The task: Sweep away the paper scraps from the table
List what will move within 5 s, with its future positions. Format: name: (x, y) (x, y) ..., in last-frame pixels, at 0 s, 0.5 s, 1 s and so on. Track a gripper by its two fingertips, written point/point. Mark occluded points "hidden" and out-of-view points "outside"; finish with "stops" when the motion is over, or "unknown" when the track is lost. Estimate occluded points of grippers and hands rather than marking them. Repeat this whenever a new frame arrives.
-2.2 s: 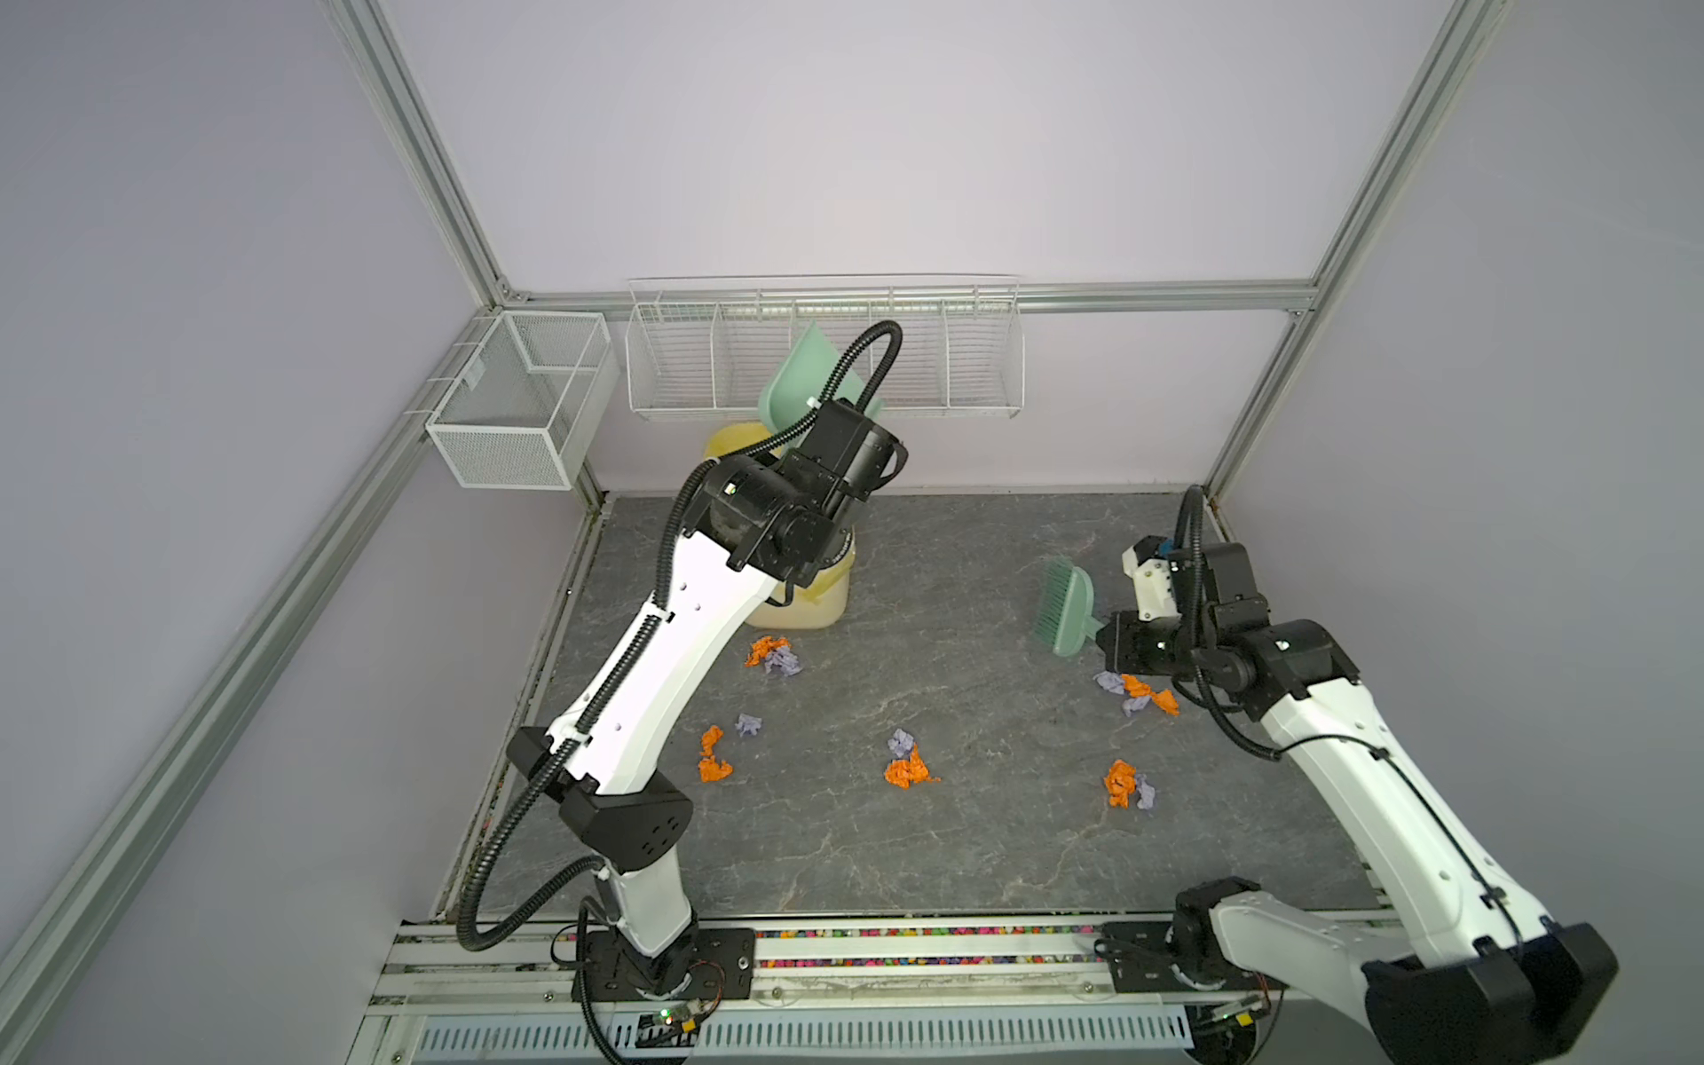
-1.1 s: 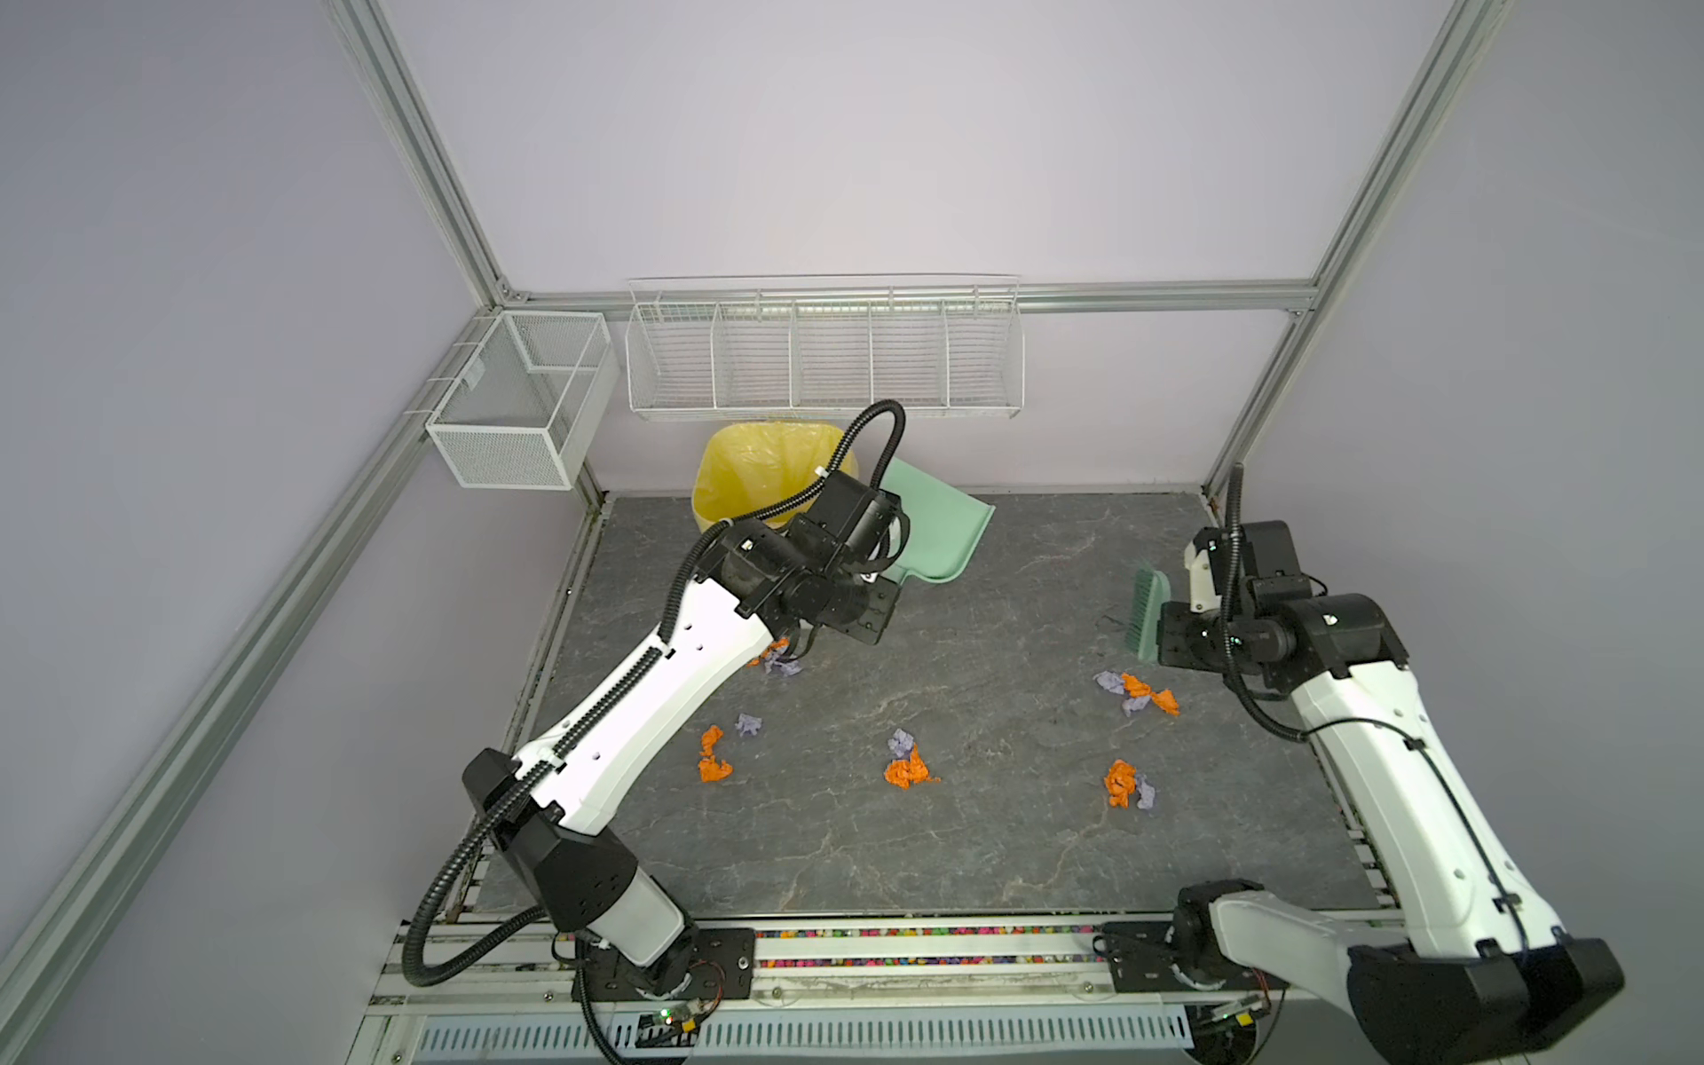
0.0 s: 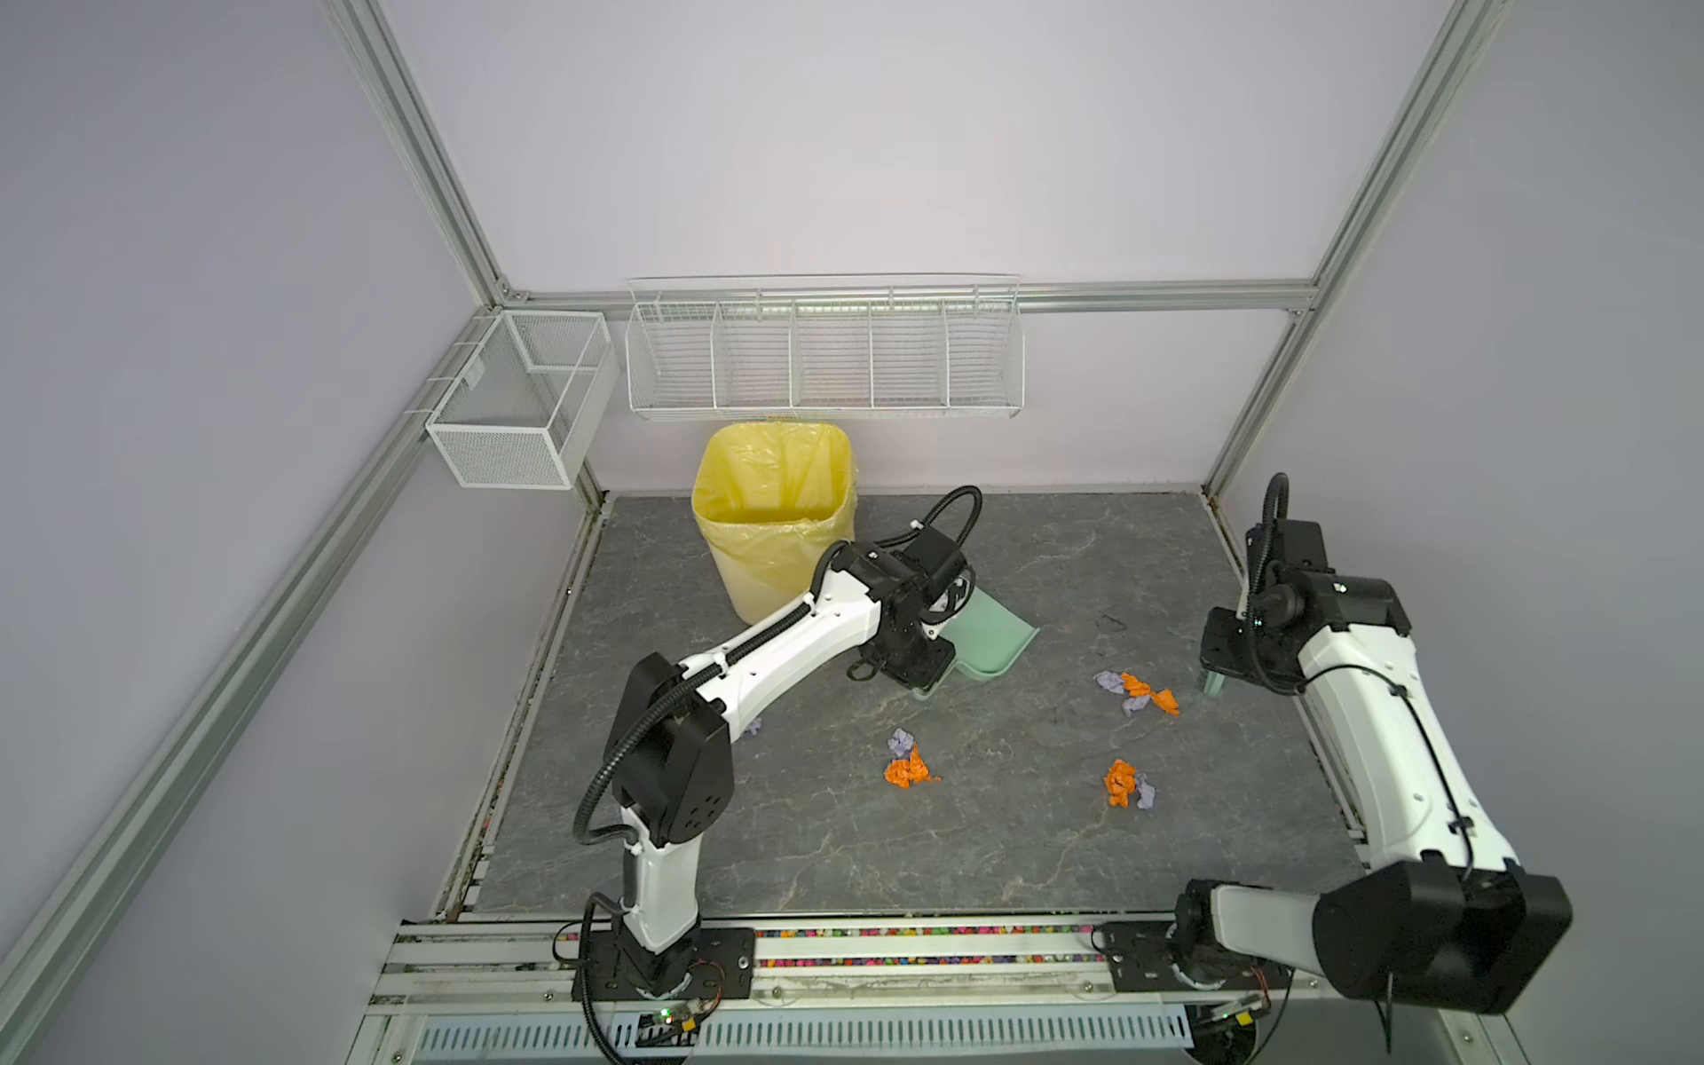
green dustpan: (983, 639) (999, 662) (1016, 685) (1023, 698) stops
green hand brush: (1219, 658) (1217, 661) (1215, 665) (1190, 660) (1161, 652) (1106, 639) (1090, 631) (1205, 652) (1151, 671) (1071, 665) (1092, 651)
purple paper scrap: (1110, 682) (1110, 682) (1110, 682) (1110, 682) (1110, 682) (1084, 686) (1062, 690) (1056, 684) (1058, 683) hidden hidden
orange paper scrap: (1137, 687) (1137, 687) (1137, 687) (1137, 687) (1137, 687) (1104, 681) (1084, 677) (1105, 682) (1101, 684) (1042, 678) (1020, 678)
purple paper scrap: (1134, 703) (1134, 703) (1134, 703) (1134, 703) (1134, 703) (1130, 703) (1126, 703) (1126, 703) (1118, 705) (1086, 710) (1078, 708)
orange paper scrap: (1163, 700) (1163, 700) (1163, 700) (1163, 700) (1163, 700) (1159, 699) (1155, 698) (1155, 698) (1128, 695) (1051, 693) (1021, 700)
robot's left gripper: (922, 682)/(923, 683) (948, 709)/(949, 710) (962, 716)/(963, 717) (958, 718)/(959, 719) (965, 734)/(966, 735) stops
robot's right gripper: (1229, 663)/(1235, 665) (1231, 670)/(1237, 672) (1220, 669)/(1226, 671) (1192, 656)/(1198, 657) (1162, 646)/(1167, 646) (1107, 646)/(1112, 646) (1100, 637)/(1105, 637) (1209, 660)/(1215, 660) (1158, 681)/(1164, 681) (1086, 676)/(1091, 675) (1090, 664)/(1095, 664)

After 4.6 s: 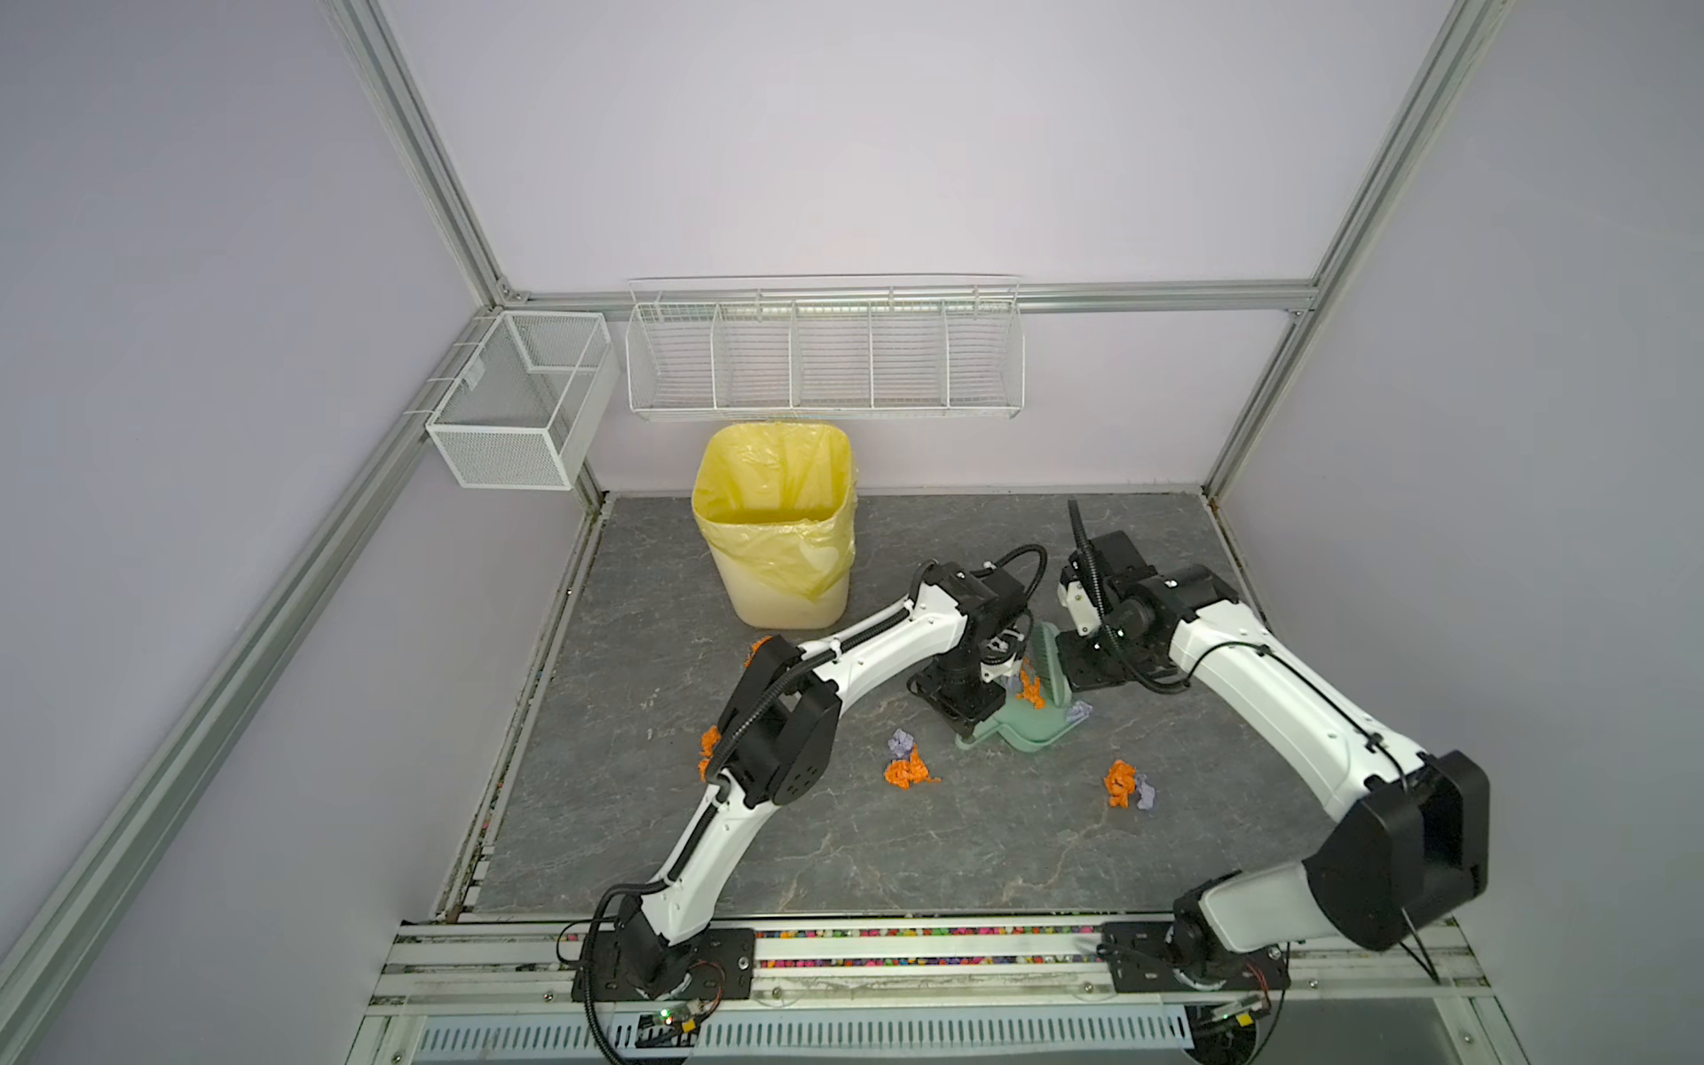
green dustpan: (1030, 711) (1030, 707) (1030, 706) (1029, 704) (1028, 701) (1026, 680) (1023, 637) (1020, 594) (1013, 573) (1004, 556) (969, 519)
green hand brush: (1054, 663) (1102, 648) (1116, 654) (1091, 665) (1065, 654) (1078, 638) (1096, 627) stops
purple paper scrap: hidden hidden hidden hidden hidden hidden hidden hidden hidden (1004, 572) (972, 535)
orange paper scrap: (1028, 676) (1018, 678) (1014, 679) (1013, 678) (1012, 675) (1009, 661) (1003, 629) (997, 597) (992, 580) (988, 567) (956, 535)
purple paper scrap: (1078, 711) (1078, 707) (1077, 704) (1056, 702) (1028, 697) (1027, 677) (1025, 638) (1023, 599) (1019, 580) (1014, 567) (980, 530)
orange paper scrap: (1033, 692) (1018, 702) (1012, 706) (1011, 703) (1009, 698) (1008, 680) (1006, 642) (1004, 604) (1010, 577) (1017, 554) (983, 514)
robot's left gripper: (967, 735)/(967, 735) (968, 732)/(969, 732) (969, 731)/(970, 732) (968, 729)/(969, 729) (965, 726)/(966, 727) (971, 721)/(973, 721) (964, 703)/(965, 703) (965, 637)/(966, 638) (946, 617)/(947, 618) (935, 599)/(936, 599) (902, 567)/(903, 567)
robot's right gripper: (1075, 676)/(1080, 675) (1109, 663)/(1114, 663) (1143, 675)/(1149, 674) (1115, 680)/(1120, 680) (1083, 668)/(1088, 668) (1097, 648)/(1101, 648) (1134, 634)/(1139, 635) (1138, 642)/(1143, 643) (1133, 645)/(1138, 646) stops

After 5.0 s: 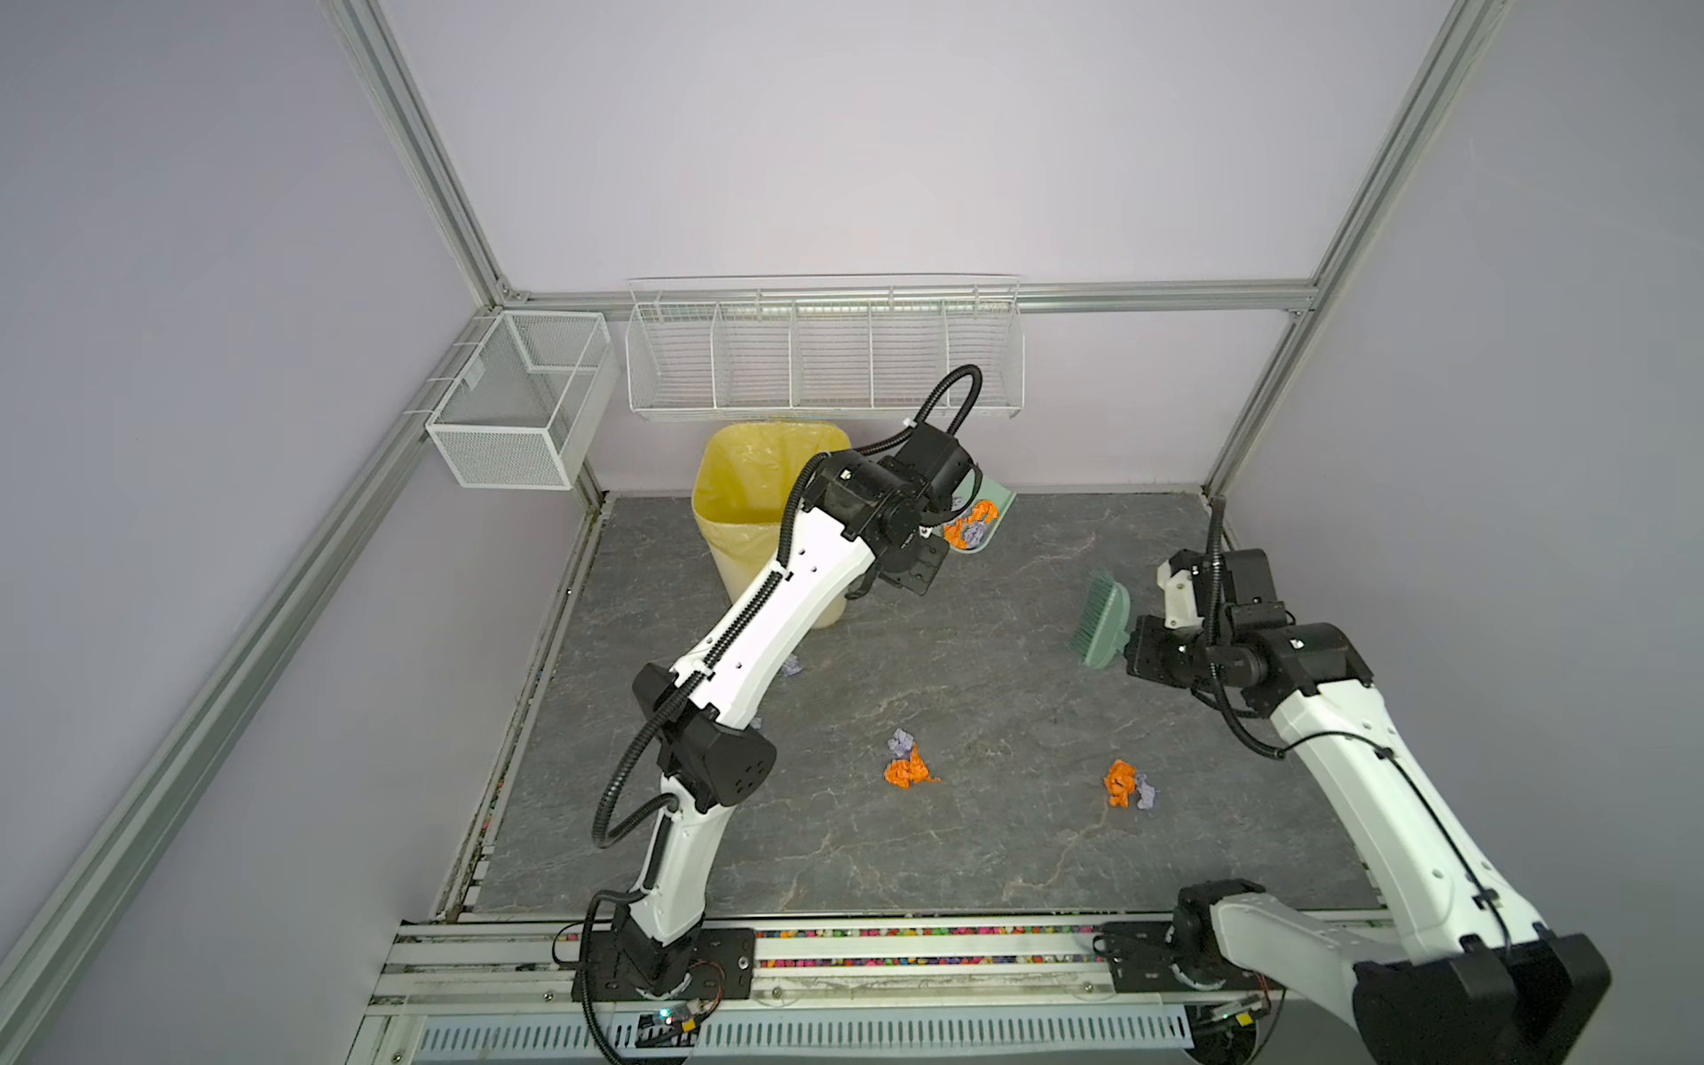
green dustpan: (969, 519) (929, 487) (854, 447) (809, 446) (766, 437) (739, 445) (740, 438) (742, 427) (771, 421) (849, 442) (948, 509)
green hand brush: (1108, 623) (1103, 626) (1099, 628) (1097, 628) (1097, 628) (1097, 628) (1099, 628) (1100, 628) (1111, 627) (1125, 630) (1149, 638)
purple paper scrap: (972, 535) (937, 503) (869, 466) (839, 477) hidden hidden hidden hidden hidden hidden hidden
orange paper scrap: (956, 535) (921, 505) (856, 476) (828, 482) hidden hidden hidden hidden hidden hidden hidden
purple paper scrap: (980, 530) (945, 500) (877, 460) (847, 469) hidden hidden hidden hidden hidden hidden hidden
orange paper scrap: (983, 514) (950, 481) (881, 440) (847, 445) hidden hidden hidden hidden hidden hidden hidden
robot's left gripper: (902, 567)/(903, 567) (870, 544)/(872, 545) (799, 510)/(801, 510) (769, 521)/(770, 521) (738, 516)/(739, 517) (702, 521)/(703, 522) (705, 507)/(705, 508) (711, 503)/(712, 504) (725, 503)/(726, 504) (786, 520)/(788, 521) (889, 587)/(890, 588)
robot's right gripper: (1127, 651)/(1132, 653) (1122, 653)/(1127, 654) (1120, 655)/(1125, 656) (1118, 654)/(1123, 656) (1118, 654)/(1123, 656) (1117, 653)/(1122, 655) (1121, 656)/(1125, 657) (1120, 656)/(1125, 657) (1125, 653)/(1130, 654) (1139, 656)/(1144, 657) (1165, 659)/(1170, 660)

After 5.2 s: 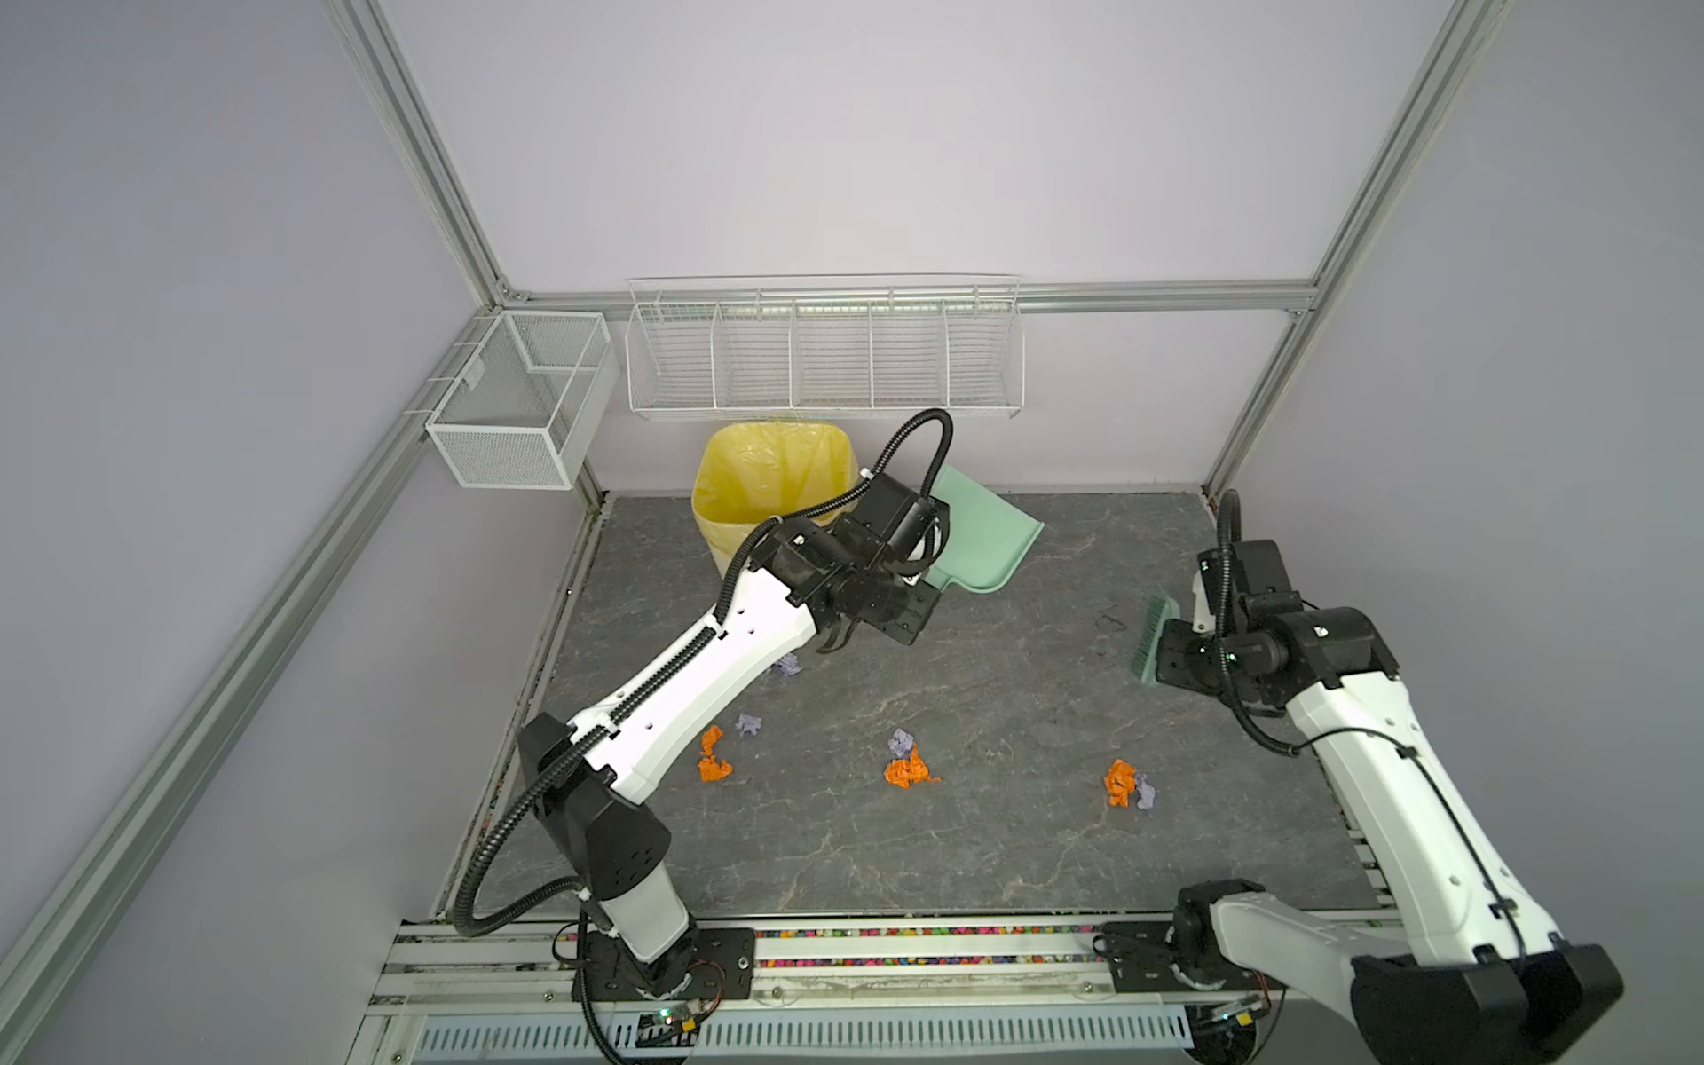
green dustpan: (975, 538) (1015, 574) (1047, 635) (1038, 691) (1036, 723) (1024, 764) (1019, 777) (1017, 797) (1029, 803) (1041, 801) (1041, 783)
green hand brush: (1161, 642) (1186, 670) (1205, 706) (1206, 741) (1177, 756) (1158, 760) (1146, 756) (1133, 751) (1099, 742) (1065, 738) (1090, 710)
large orange paper scrap: (1121, 783) (1121, 783) (1121, 783) (1121, 783) (1121, 783) (1116, 782) (1103, 777) (1089, 777) (1063, 773) (1060, 812) (1064, 789)
purple paper scrap: (1145, 793) (1145, 793) (1145, 793) (1145, 793) (1145, 793) (1137, 792) (1124, 787) (1108, 781) (1070, 771) (1044, 788) (1050, 769)
robot's left gripper: (910, 607)/(911, 607) (951, 644)/(952, 645) (974, 689)/(976, 690) (966, 735)/(967, 736) (968, 757)/(969, 758) (952, 794)/(953, 795) (947, 801)/(948, 802) (942, 821)/(943, 822) (953, 824)/(954, 825) (962, 819)/(963, 820) (969, 803)/(970, 804)
robot's right gripper: (1173, 664)/(1179, 666) (1197, 684)/(1203, 685) (1209, 710)/(1216, 711) (1212, 747)/(1218, 748) (1176, 758)/(1182, 758) (1164, 761)/(1170, 762) (1155, 757)/(1161, 758) (1148, 752)/(1153, 753) (1119, 757)/(1125, 759) (1096, 755)/(1101, 756) (1122, 733)/(1127, 734)

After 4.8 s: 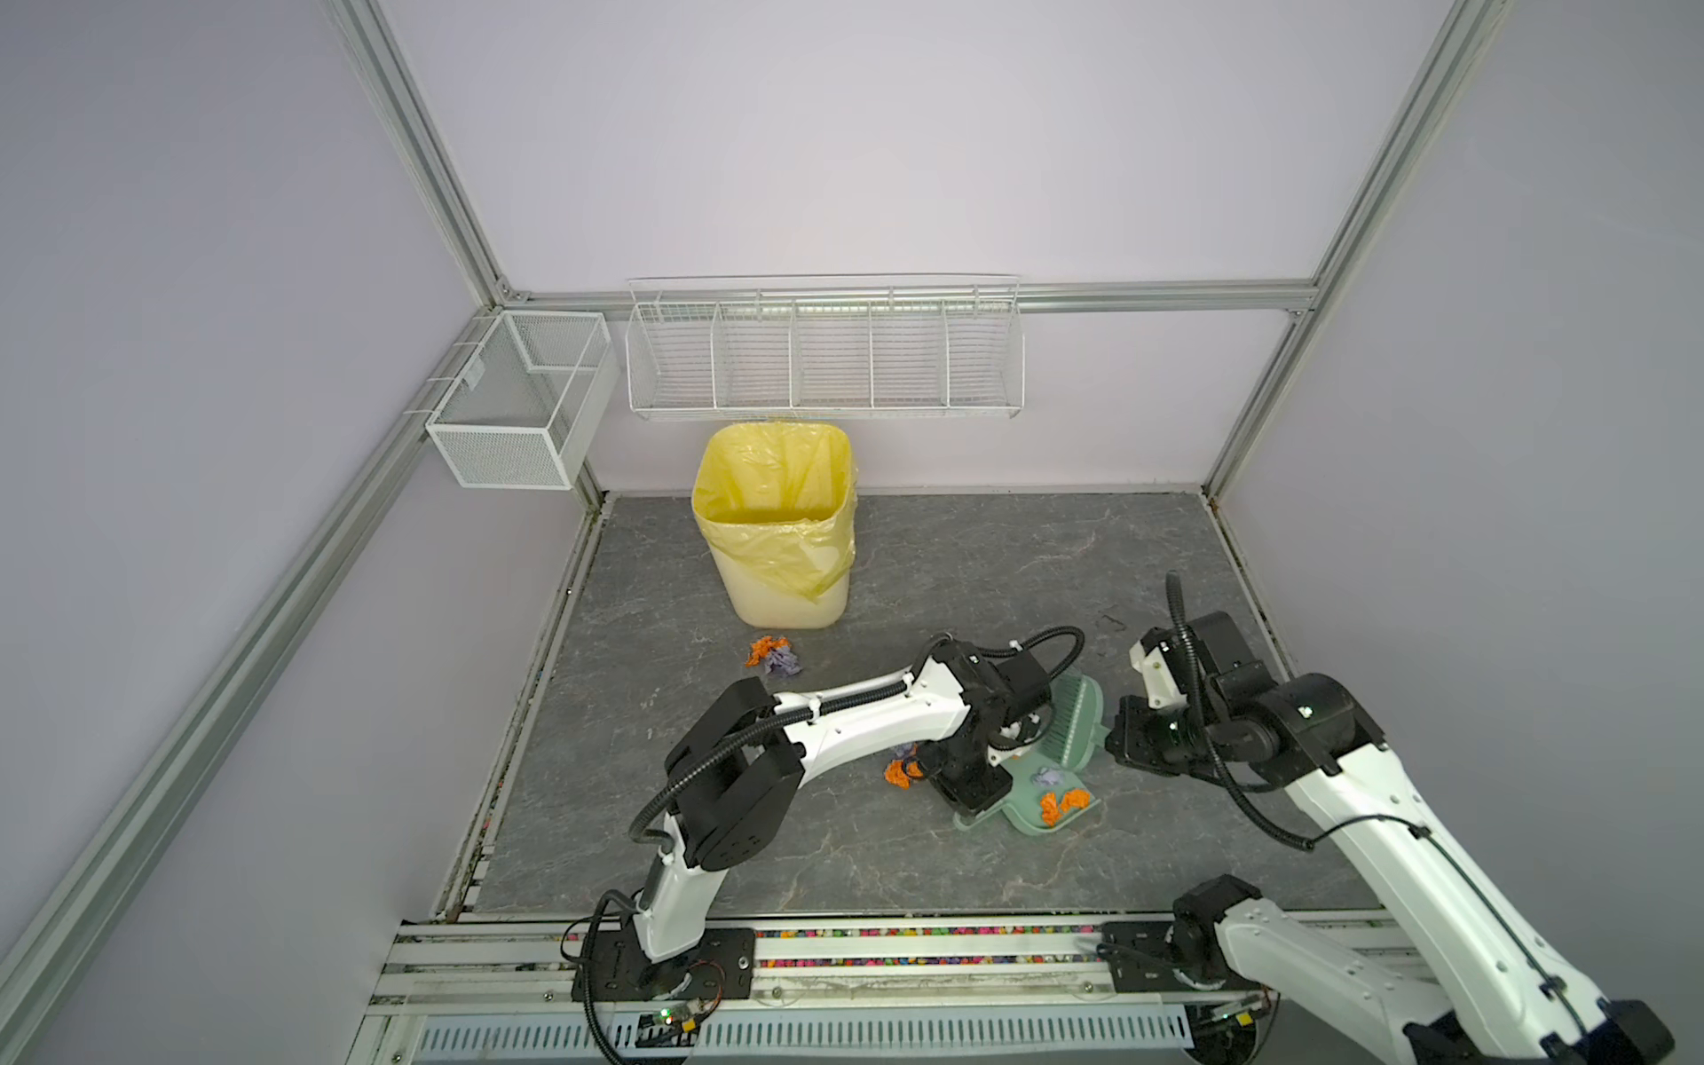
green dustpan: (1041, 793) (1041, 767) (1046, 719) (1047, 683) (1049, 648) (1041, 615) (1038, 562) (1028, 554) (992, 532) (955, 502) (905, 470)
green hand brush: (1078, 724) (1108, 690) (1100, 591) (1114, 584) (1128, 578) (1139, 589) (1134, 612) (1113, 620) (1093, 623) stops
large orange paper scrap: (1062, 804) (1068, 767) (1073, 716) (1072, 682) (1071, 647) (1062, 618) (1046, 583) (1033, 578) (995, 551) (960, 514) (915, 482)
purple paper scrap: (1049, 780) (1052, 753) (1057, 703) (1058, 670) (1059, 636) (1050, 607) (1033, 575) (1020, 567) hidden hidden hidden
robot's left gripper: (965, 811)/(966, 812) (973, 790)/(974, 791) (983, 753)/(984, 754) (994, 693)/(995, 694) (995, 678)/(996, 679) (977, 676)/(979, 676) (978, 626)/(980, 627) (967, 614)/(968, 614) (933, 582)/(935, 583) (898, 552)/(899, 552) (848, 530)/(850, 531)
robot's right gripper: (1109, 745)/(1114, 746) (1129, 717)/(1134, 718) (1115, 617)/(1120, 619) (1126, 622)/(1130, 624) (1120, 600)/(1125, 601) (1165, 596)/(1169, 599) (1146, 633)/(1150, 636) (1128, 642)/(1132, 644) (1109, 645)/(1113, 647) stops

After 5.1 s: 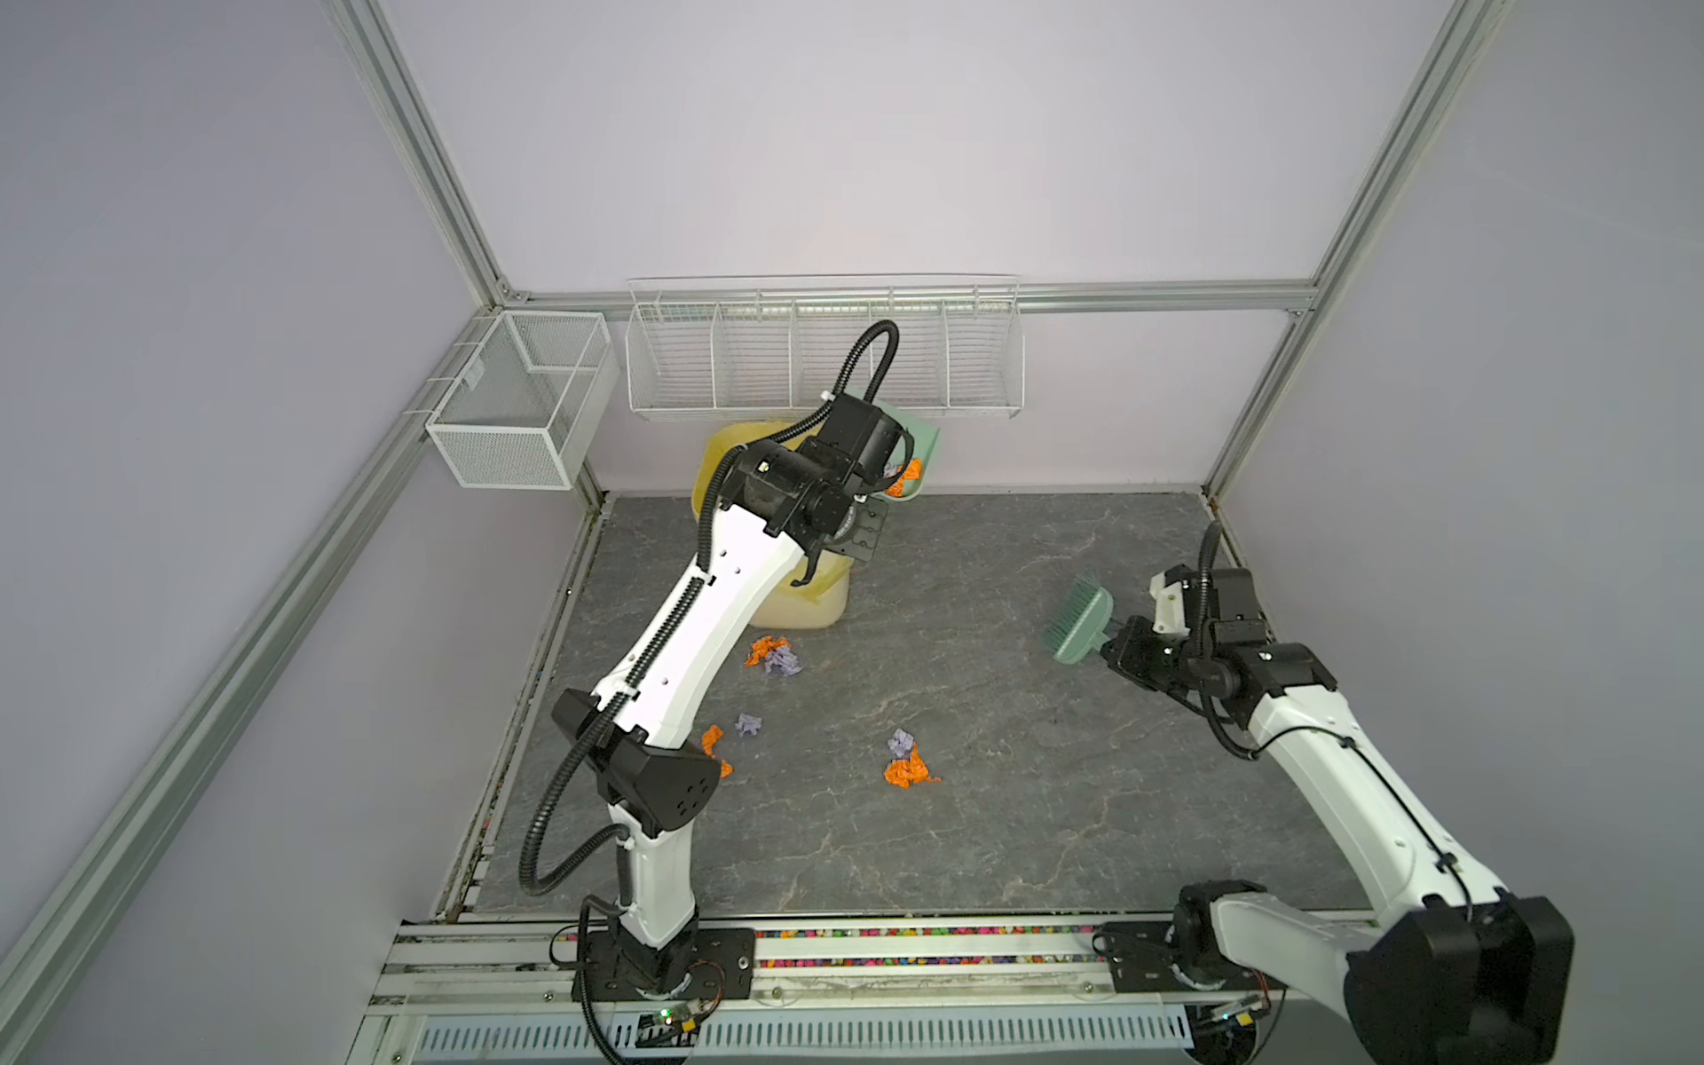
green dustpan: (895, 463) (839, 446) (773, 436) (756, 437) (748, 439) (748, 433) (766, 428) (802, 445) (828, 470) (841, 479) (857, 489)
green hand brush: (1084, 626) (1081, 628) (1075, 628) (1070, 630) (1068, 631) (1066, 633) (1039, 632) (993, 633) (957, 656) (927, 700) (905, 740)
large orange paper scrap: (905, 477) (854, 463) hidden hidden hidden hidden hidden hidden hidden hidden hidden
robot's left gripper: (841, 526)/(842, 526) (789, 511)/(790, 511) (747, 530)/(748, 530) (696, 520)/(697, 521) (717, 510)/(718, 511) (723, 517)/(724, 518) (730, 518)/(731, 518) (767, 532)/(769, 533) (778, 553)/(780, 553) (790, 561)/(791, 562) (809, 569)/(811, 570)
robot's right gripper: (1103, 650)/(1107, 653) (1100, 656)/(1104, 658) (1096, 656)/(1100, 659) (1088, 654)/(1091, 656) (1087, 656)/(1091, 658) (1088, 657)/(1091, 660) (1074, 658)/(1078, 660) (1031, 659)/(1034, 660) (1000, 670)/(1003, 670) (969, 704)/(972, 703) (957, 747)/(960, 746)

